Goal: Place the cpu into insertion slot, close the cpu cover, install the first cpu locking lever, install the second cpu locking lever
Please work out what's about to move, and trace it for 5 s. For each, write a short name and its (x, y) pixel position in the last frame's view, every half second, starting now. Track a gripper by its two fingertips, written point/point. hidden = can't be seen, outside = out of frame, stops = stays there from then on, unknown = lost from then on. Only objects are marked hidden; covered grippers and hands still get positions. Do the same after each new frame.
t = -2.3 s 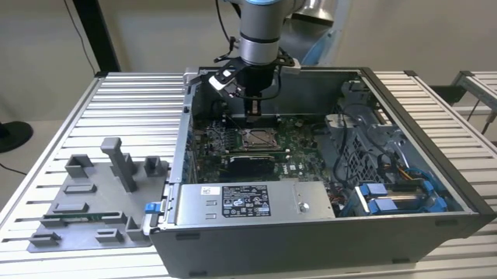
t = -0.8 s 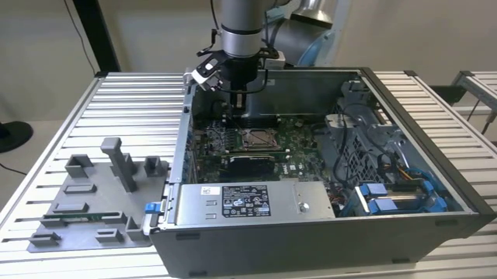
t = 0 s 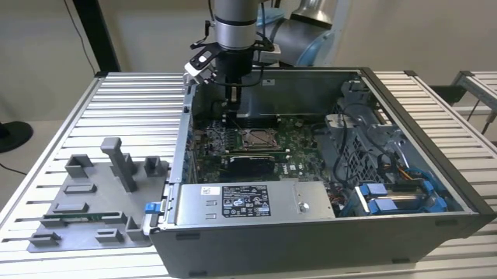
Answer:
gripper: (232, 118)/(232, 118) (228, 118)/(228, 118) (225, 118)/(225, 118) (225, 117)/(225, 117) (223, 117)/(223, 117) stops

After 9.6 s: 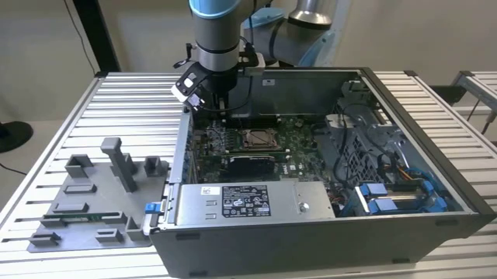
metal cpu locking lever: (234, 122) (234, 122) (235, 122) (238, 121) (242, 120) (246, 119) stops
gripper: (220, 118)/(220, 118) (220, 118)/(220, 118) (223, 118)/(223, 118) (229, 117)/(229, 117) (238, 116)/(238, 116) (246, 115)/(246, 115) stops

